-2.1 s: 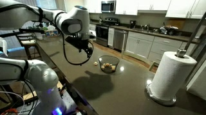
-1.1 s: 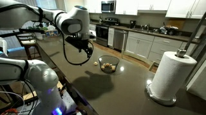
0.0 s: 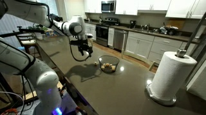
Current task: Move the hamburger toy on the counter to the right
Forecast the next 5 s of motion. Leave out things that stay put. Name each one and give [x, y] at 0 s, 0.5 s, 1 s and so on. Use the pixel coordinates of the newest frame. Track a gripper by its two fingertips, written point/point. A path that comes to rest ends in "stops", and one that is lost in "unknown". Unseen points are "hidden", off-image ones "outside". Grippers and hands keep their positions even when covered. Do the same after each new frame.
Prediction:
gripper: [90, 57]/[83, 56] [91, 56]/[85, 55] [95, 58]/[88, 57] [97, 60]/[90, 59] [98, 60]/[91, 60] [99, 62]/[92, 62] [98, 64]/[93, 64] [98, 64]/[92, 63] [97, 64]/[94, 64] [96, 64]/[94, 64] [95, 61]/[93, 61]

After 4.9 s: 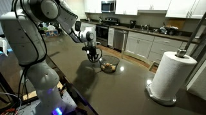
small hamburger toy: [94, 62] [93, 57] [94, 50] [99, 43] [107, 40] [113, 45] [119, 50] [119, 57] [118, 62] [118, 66] [118, 68]
gripper: [95, 62]/[93, 62] [94, 58]/[92, 58] [95, 50]/[93, 50] [100, 43]/[98, 43] [107, 41]/[106, 41] [114, 44]/[113, 43] [118, 50]/[118, 49] [119, 58]/[118, 56] [118, 64]/[118, 63] [118, 66]/[117, 64] [118, 70]/[118, 69]

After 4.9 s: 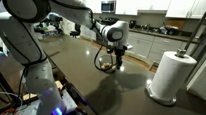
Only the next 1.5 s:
small hamburger toy: [118, 68] [119, 70] [120, 73] [120, 73]

